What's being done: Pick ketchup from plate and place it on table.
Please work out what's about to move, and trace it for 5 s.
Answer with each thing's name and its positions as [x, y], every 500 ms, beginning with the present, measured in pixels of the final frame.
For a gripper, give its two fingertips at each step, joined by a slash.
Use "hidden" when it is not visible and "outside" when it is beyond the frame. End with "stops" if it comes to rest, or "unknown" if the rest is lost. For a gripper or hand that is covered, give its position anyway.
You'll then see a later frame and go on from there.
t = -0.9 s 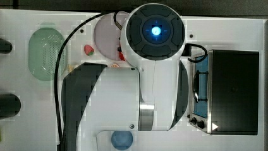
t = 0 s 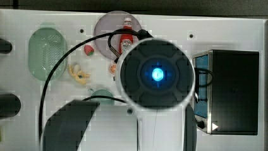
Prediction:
red ketchup bottle: [126, 40] [126, 40] hidden hidden hidden hidden [126, 39] [125, 37] [124, 36] [128, 30] [148, 55]
gripper: [151, 88]/[128, 67] [150, 76]/[128, 62] [141, 67]/[121, 57] [138, 59]/[119, 54] [138, 50]/[120, 47] [135, 52]/[118, 50] [135, 52]/[119, 51] [133, 50]/[121, 49] [132, 52]/[119, 50] [138, 42]/[121, 40] [152, 75]/[135, 70]

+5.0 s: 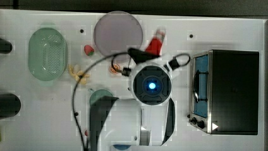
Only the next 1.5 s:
red ketchup bottle: [149, 58] [148, 71] [146, 81] [144, 81]
gripper: [152, 79]/[136, 74] [149, 98]/[136, 93] [150, 94]/[135, 88] [149, 96]/[132, 88]

